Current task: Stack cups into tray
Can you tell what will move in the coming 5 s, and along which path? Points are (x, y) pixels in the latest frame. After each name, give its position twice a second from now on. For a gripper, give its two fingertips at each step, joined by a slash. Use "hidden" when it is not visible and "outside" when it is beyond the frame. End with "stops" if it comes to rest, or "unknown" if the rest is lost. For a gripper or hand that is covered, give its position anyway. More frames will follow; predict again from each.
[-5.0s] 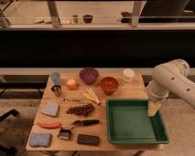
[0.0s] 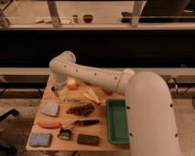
shiny metal cup: (57, 91) (57, 91) (57, 91) (57, 91) (57, 91) (57, 91) (57, 91) (56, 90) (54, 88) (48, 78) (41, 67)
robot's right gripper: (60, 100)/(48, 85) (63, 101)/(53, 86) (61, 101)/(50, 85) (60, 98)/(47, 84) (61, 98)/(49, 85) (61, 97)/(49, 85) (61, 96)/(52, 85) (60, 95)/(53, 87) (54, 91)/(53, 90) (46, 82)/(46, 81) (42, 71)/(41, 70)

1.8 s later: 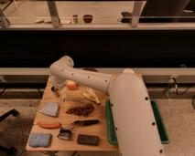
shiny metal cup: (57, 91) (57, 91) (57, 91) (56, 90) (55, 89) (50, 83) (44, 72) (45, 69) (48, 69) (53, 70) (55, 71)
robot's right gripper: (61, 98)/(48, 84) (61, 98)/(49, 85) (61, 96)/(52, 85) (60, 95)/(53, 87) (57, 94)/(54, 90) (50, 86)/(49, 85) (42, 74)/(41, 73) (45, 72)/(44, 71) (47, 73)/(47, 72) (54, 72)/(53, 71) (55, 74)/(55, 73)

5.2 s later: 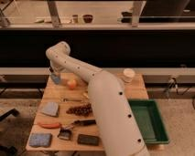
shiny metal cup: (55, 72) (54, 71) (53, 72) (55, 77) (56, 78) (56, 78) (56, 78) (56, 78) (56, 78) (54, 79) (52, 76)
blue plastic cup: (56, 79) (56, 79) (56, 79) (56, 79) (56, 79) (56, 79) (56, 79) (56, 79) (56, 79) (54, 80) (52, 77)
robot's right gripper: (55, 74)/(54, 73) (54, 74)/(53, 72) (57, 79)/(50, 68) (57, 81)/(47, 67) (56, 82)/(46, 69) (57, 86)/(48, 72) (60, 84)/(54, 74) (58, 85)/(52, 74) (57, 85)/(52, 76) (52, 84)/(51, 82) (50, 81)/(49, 80)

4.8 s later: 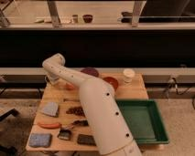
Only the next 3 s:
shiny metal cup: (51, 80) (53, 71) (66, 67) (78, 75) (86, 83) (89, 85) (93, 88)
blue plastic cup: (51, 80) (53, 72) (66, 67) (78, 75) (86, 83) (89, 85) (93, 89)
robot's right gripper: (51, 83)/(50, 82) (51, 76)/(50, 75) (66, 71)/(65, 70) (76, 79)/(76, 78) (86, 90)/(86, 88) (87, 90)/(87, 89) (90, 95)/(90, 91)

